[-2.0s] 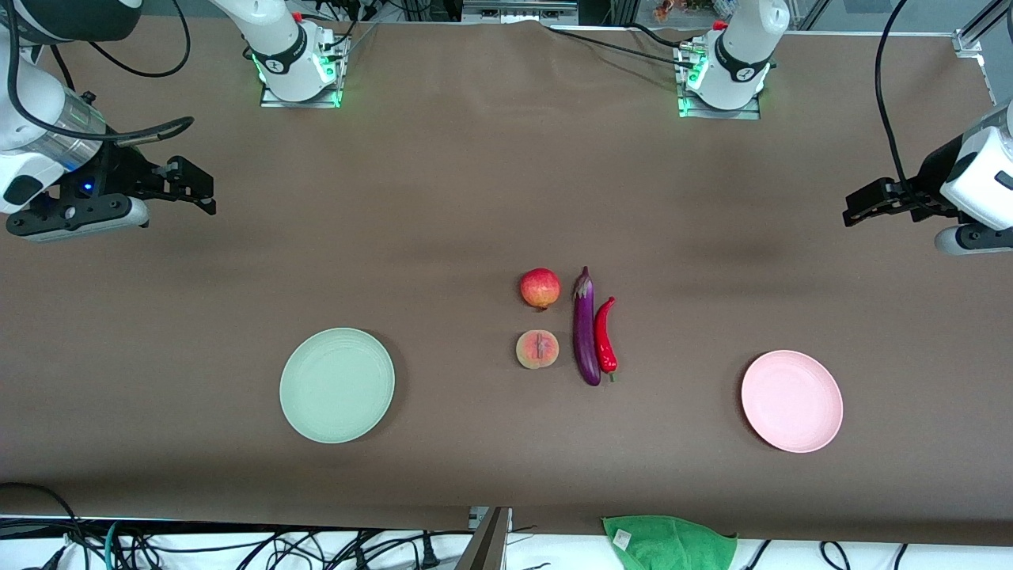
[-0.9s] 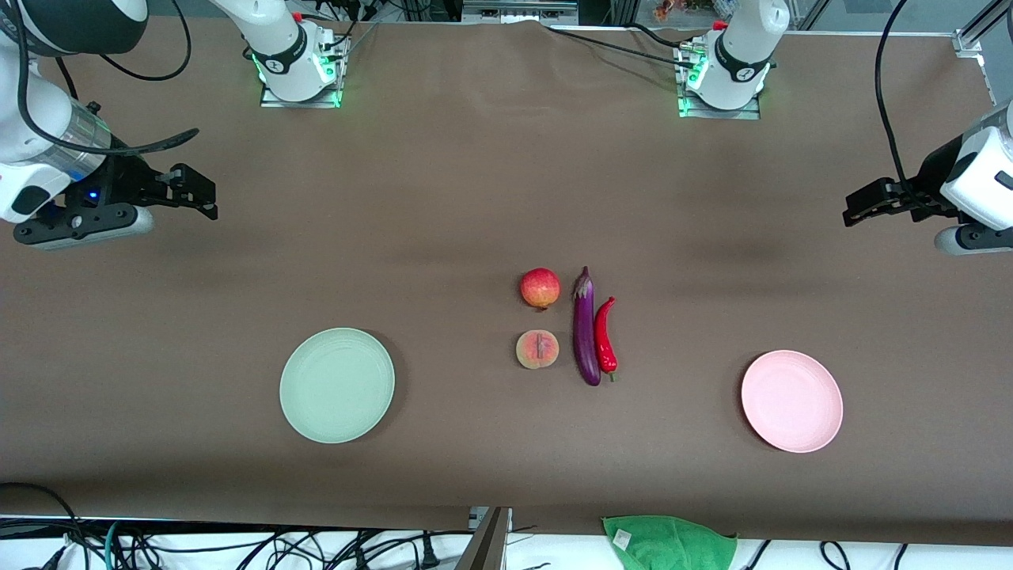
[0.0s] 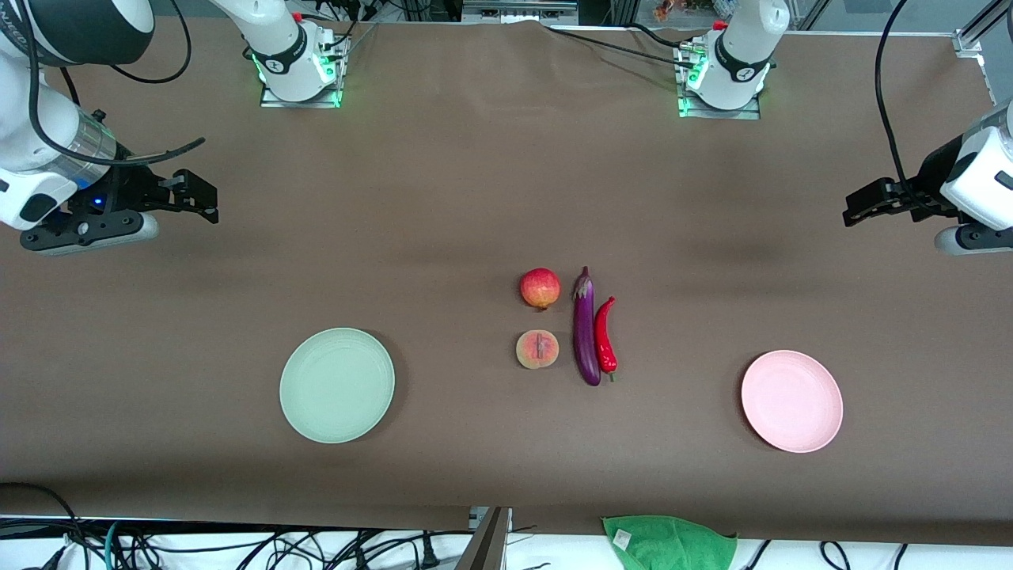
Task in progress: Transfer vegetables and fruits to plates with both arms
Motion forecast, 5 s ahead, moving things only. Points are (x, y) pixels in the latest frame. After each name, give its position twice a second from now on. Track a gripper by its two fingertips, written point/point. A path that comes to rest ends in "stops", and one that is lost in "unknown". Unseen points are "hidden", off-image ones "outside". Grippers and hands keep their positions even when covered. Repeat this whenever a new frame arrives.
robot's left gripper: (847, 220)/(908, 215) (847, 220)/(908, 215) (847, 220)/(908, 215) (847, 220)/(908, 215) (846, 220)/(908, 215) (845, 220)/(906, 216) (848, 229)/(908, 223) (850, 233)/(909, 226) (814, 263)/(866, 258) (747, 311)/(794, 309) (672, 336)/(715, 330)
robot's right gripper: (152, 229)/(213, 219) (151, 230)/(212, 220) (152, 231)/(213, 221) (209, 241)/(264, 232) (375, 273)/(424, 270) (492, 277)/(536, 279) (506, 289)/(548, 291) (516, 290)/(557, 291) (518, 290)/(559, 291) stops

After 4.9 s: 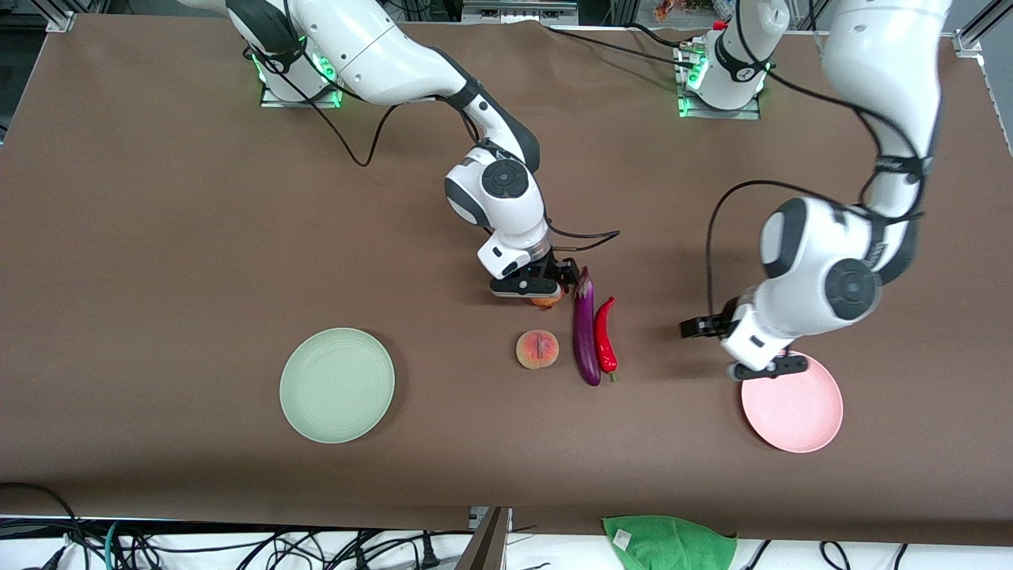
red pomegranate: (543, 290) (542, 292) (505, 304) (402, 353) (376, 358) (351, 362) (349, 368) (352, 355) (348, 354) (341, 356) (319, 355)
red chili pepper: (605, 337) (605, 337) (605, 337) (605, 337) (634, 345) (664, 352) (744, 373) (790, 389) (790, 393) (777, 396) (776, 396)
robot's left gripper: (686, 332)/(729, 327) (625, 345)/(665, 337) (603, 345)/(642, 338) (590, 343)/(629, 336) (596, 344)/(618, 341) (623, 352)/(636, 351) (733, 374)/(748, 376) (795, 387)/(810, 392) (775, 392)/(789, 396) (764, 393)/(788, 399) (740, 390)/(781, 399)
robot's right gripper: (525, 289)/(565, 290) (526, 291)/(561, 293) (487, 305)/(526, 306) (377, 353)/(417, 346) (306, 371)/(345, 361) (310, 373)/(355, 361) (383, 339)/(428, 338) (499, 322)/(540, 327) (506, 343)/(546, 346) (513, 346)/(551, 347) (518, 352)/(547, 353)

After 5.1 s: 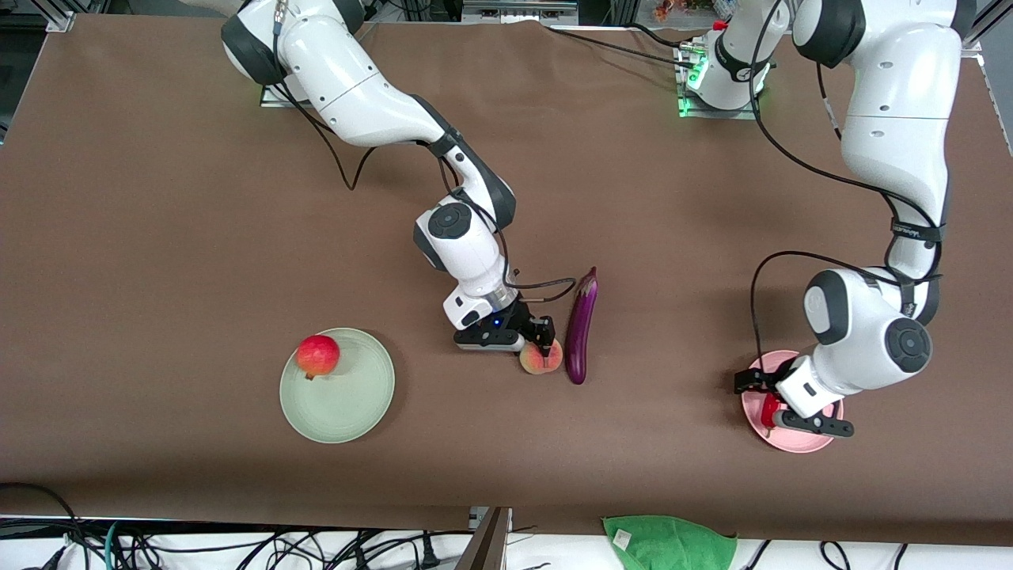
peach: (541, 355) (533, 352) (485, 363) (381, 385) (366, 392) stops
purple eggplant: (581, 326) (581, 326) (581, 326) (581, 326) (583, 327) (608, 337) (696, 361) (785, 386) (802, 394) (801, 401) (794, 403)
robot's left gripper: (734, 390)/(775, 397) (670, 377)/(710, 377) (609, 353)/(648, 349) (567, 329)/(609, 331) (560, 328)/(593, 331) (577, 338)/(595, 339) (685, 372)/(703, 377) (770, 385)/(789, 392) (792, 393)/(811, 401) (783, 401)/(801, 407) (781, 403)/(802, 409)
robot's right gripper: (519, 353)/(545, 354) (517, 350)/(540, 352) (464, 363)/(490, 363) (344, 393)/(371, 386) (339, 392)/(377, 381) (323, 367)/(370, 357) (269, 295)/(326, 288) (196, 229)/(256, 227) (170, 237)/(230, 233) (183, 240)/(242, 236) (177, 238)/(239, 238)

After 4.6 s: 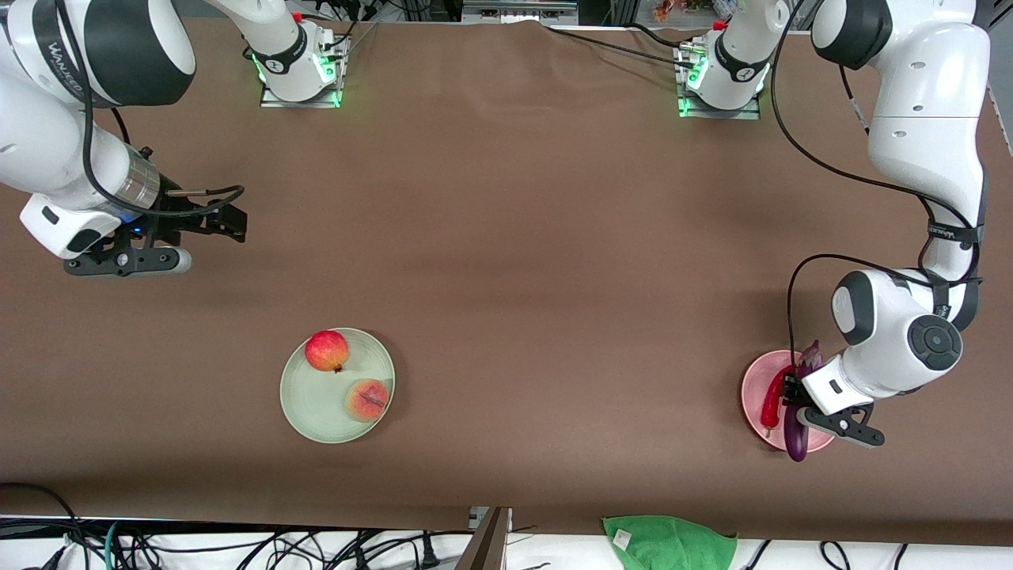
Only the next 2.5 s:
robot's left gripper: (784, 402)/(802, 408) (775, 402)/(802, 410) (769, 400)/(813, 413) (780, 372)/(824, 380) (798, 306)/(847, 310) (847, 247)/(906, 248)
robot's right gripper: (180, 240)/(239, 237) (176, 236)/(238, 238) (171, 226)/(230, 228) (159, 229)/(218, 234) (147, 231)/(207, 236) (142, 231)/(203, 236)

